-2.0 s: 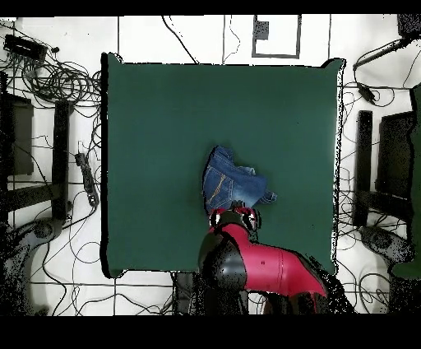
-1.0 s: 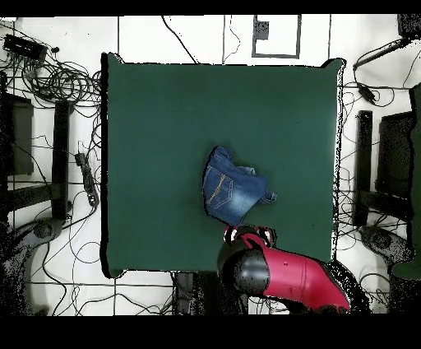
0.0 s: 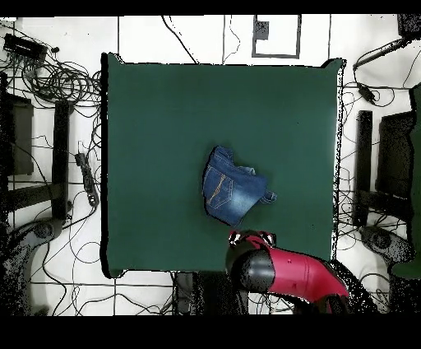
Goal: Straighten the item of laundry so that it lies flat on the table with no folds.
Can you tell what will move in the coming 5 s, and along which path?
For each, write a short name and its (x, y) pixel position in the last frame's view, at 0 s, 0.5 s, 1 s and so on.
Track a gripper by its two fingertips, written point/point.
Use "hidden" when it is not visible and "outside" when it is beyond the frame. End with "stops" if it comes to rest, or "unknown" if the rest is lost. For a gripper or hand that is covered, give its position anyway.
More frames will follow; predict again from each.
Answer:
blue denim jeans: (233, 188) (233, 188) (233, 188) (233, 187) (232, 185) (233, 182) (232, 181) (227, 179) (224, 178) (214, 173) (205, 174)
gripper: (250, 233)/(250, 233) (247, 227)/(247, 227) (238, 223)/(251, 223) (233, 221)/(246, 220) (232, 216)/(245, 215) (249, 202)/(263, 202) (237, 182)/(251, 182) (221, 176)/(234, 175) (217, 170)/(230, 171) (195, 160)/(208, 161) (162, 160)/(175, 162)

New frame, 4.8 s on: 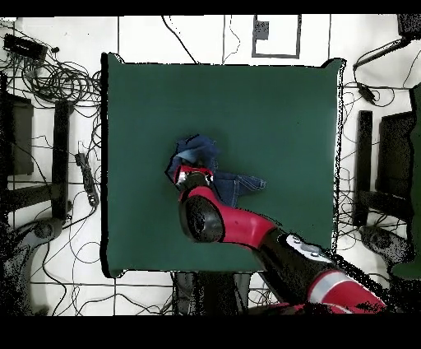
blue denim jeans: (209, 174) (198, 174) (195, 175) stops
gripper: (178, 157)/(190, 159) (148, 165)/(161, 166) (138, 173)/(152, 175) (121, 212)/(136, 215) (142, 213)/(157, 218) (185, 167)/(199, 172) (212, 159)/(225, 164) (224, 159)/(236, 164) (208, 157)/(219, 162) (195, 151)/(208, 155) (207, 143)/(220, 148)

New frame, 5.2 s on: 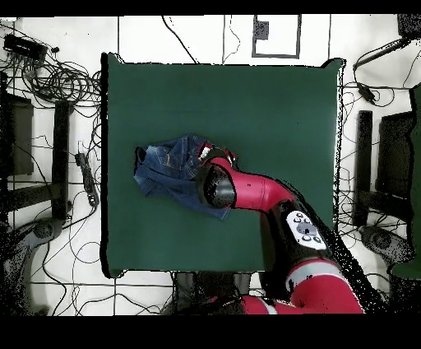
blue denim jeans: (193, 176) (193, 176) (193, 176) (193, 177) (193, 178) (195, 179) (207, 179) (233, 179) (252, 193) (257, 213) (265, 232)
gripper: (209, 142)/(221, 147) (202, 142)/(213, 147) (201, 144)/(212, 149) (204, 150)/(204, 150) (203, 151)/(203, 151) (205, 158)/(205, 158) (228, 162)/(228, 162) (270, 169)/(270, 170) (274, 195)/(274, 196) (281, 235)/(282, 235) (289, 262)/(290, 263)

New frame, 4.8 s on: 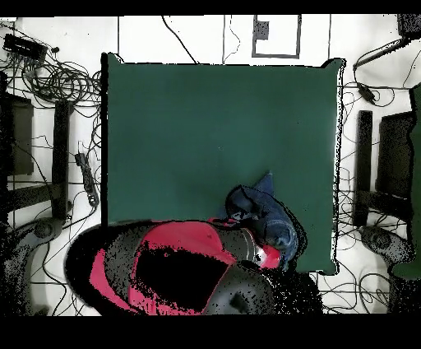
blue denim jeans: (261, 223) (273, 246) (309, 270) (326, 280) (362, 275) (388, 258) (363, 248) (336, 232) (315, 219) (323, 222) (346, 243)
gripper: (281, 244)/(282, 244) (309, 281)/(310, 282) (373, 333)/(373, 334) outside outside outside outside (371, 236)/(372, 237) (343, 224)/(344, 225) (360, 227)/(361, 227) (416, 259)/(417, 259)

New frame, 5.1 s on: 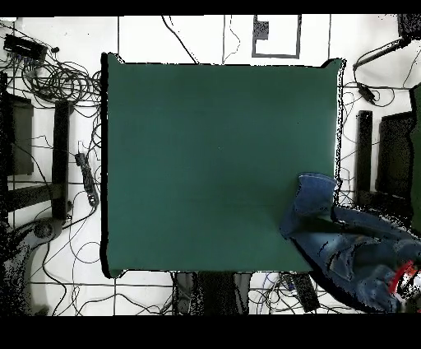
blue denim jeans: (352, 249) (361, 256) (358, 261) (357, 265) (361, 268) (364, 270) (367, 273) (372, 282) (384, 292) (389, 288) (391, 275)

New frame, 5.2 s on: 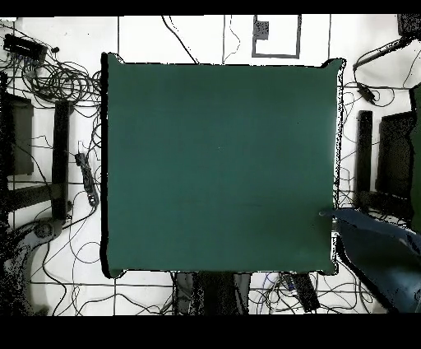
blue denim jeans: (393, 270) (395, 257) (393, 254) (392, 249) (387, 242) (372, 228) (351, 214) (327, 202) (308, 196) (299, 196) (295, 197)
gripper: outside outside outside outside outside (415, 230)/(416, 231) (362, 209)/(363, 209) (316, 194)/(317, 194) (277, 192)/(278, 192) (249, 198)/(249, 198) (251, 203)/(251, 204)

